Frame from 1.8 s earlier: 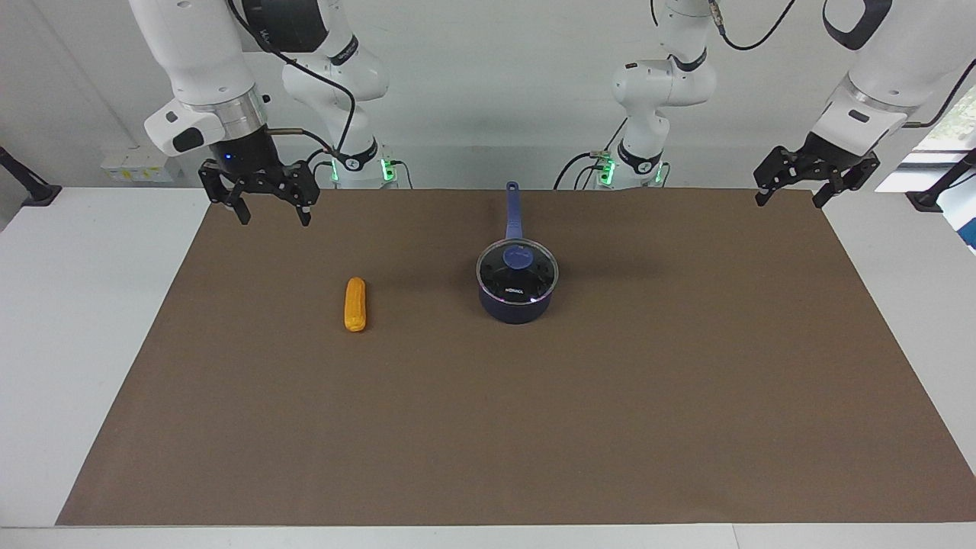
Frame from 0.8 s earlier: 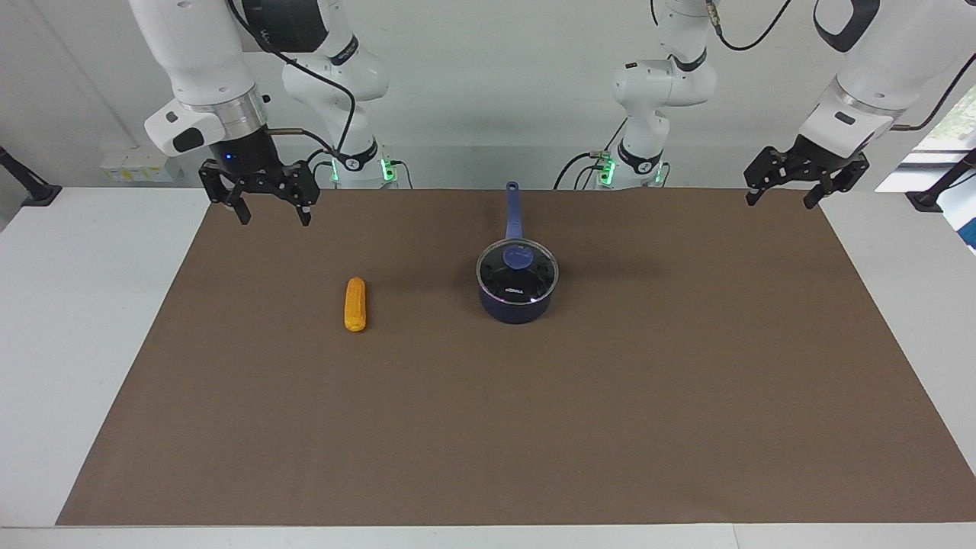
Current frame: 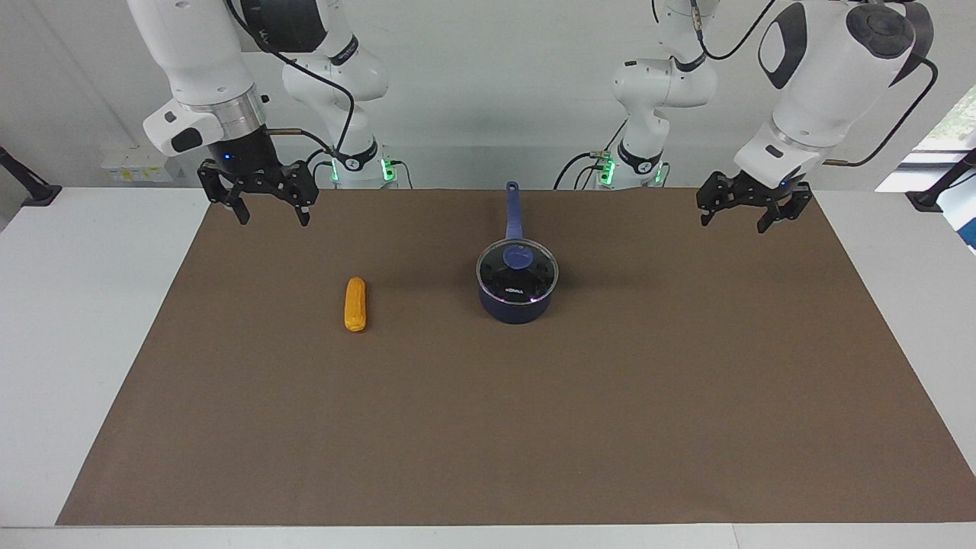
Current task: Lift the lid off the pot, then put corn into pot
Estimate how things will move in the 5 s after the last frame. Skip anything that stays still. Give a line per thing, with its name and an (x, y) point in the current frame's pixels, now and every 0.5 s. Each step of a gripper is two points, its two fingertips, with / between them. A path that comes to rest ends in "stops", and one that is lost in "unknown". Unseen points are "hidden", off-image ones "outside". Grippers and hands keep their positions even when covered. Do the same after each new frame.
glass lid with blue knob: (517, 270) (517, 270) (517, 270) (517, 270) (517, 270) (517, 270) (517, 270) (522, 271) (550, 278) (584, 286) (653, 289)
robot's left gripper: (709, 222)/(761, 227) (662, 244)/(713, 250) (605, 262)/(652, 266) (536, 267)/(580, 268) (500, 267)/(543, 266) (499, 266)/(540, 265) (497, 265)/(539, 264) (508, 269)/(527, 268) (517, 273)/(536, 272) (575, 285)/(595, 284) (636, 296)/(658, 297)
robot's right gripper: (247, 219)/(302, 221) (245, 219)/(301, 221) (245, 219)/(301, 221) (245, 219)/(301, 221) (245, 219)/(301, 221) (246, 226)/(301, 228) (278, 272)/(327, 273) (312, 297)/(356, 298) (334, 309)/(375, 307) (348, 313)/(364, 312) (349, 316)/(365, 314)

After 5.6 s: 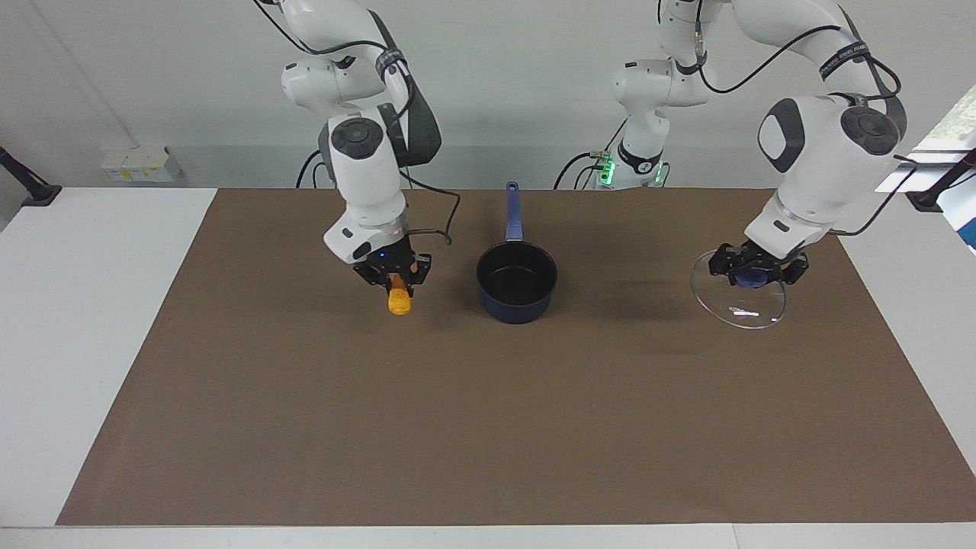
yellow corn cob: (398, 290) (467, 268) (499, 265) (508, 279) stops
robot's left gripper: (731, 286)/(754, 289) (743, 274)/(764, 276) (738, 284)/(757, 287) (727, 291)/(745, 293) (724, 291)/(742, 293) (718, 290)/(758, 295) (716, 303)/(758, 303) (743, 278)/(791, 277) (760, 236)/(812, 236) (764, 210)/(816, 211) (764, 201)/(816, 202)
robot's right gripper: (393, 293)/(410, 293) (463, 270)/(480, 271) (493, 267)/(509, 267) (498, 271)/(517, 271) (494, 281)/(528, 281) (493, 275)/(534, 275) (431, 264)/(475, 266) (313, 252)/(359, 256) (255, 224)/(307, 230) (235, 211)/(290, 216) (232, 213)/(288, 217)

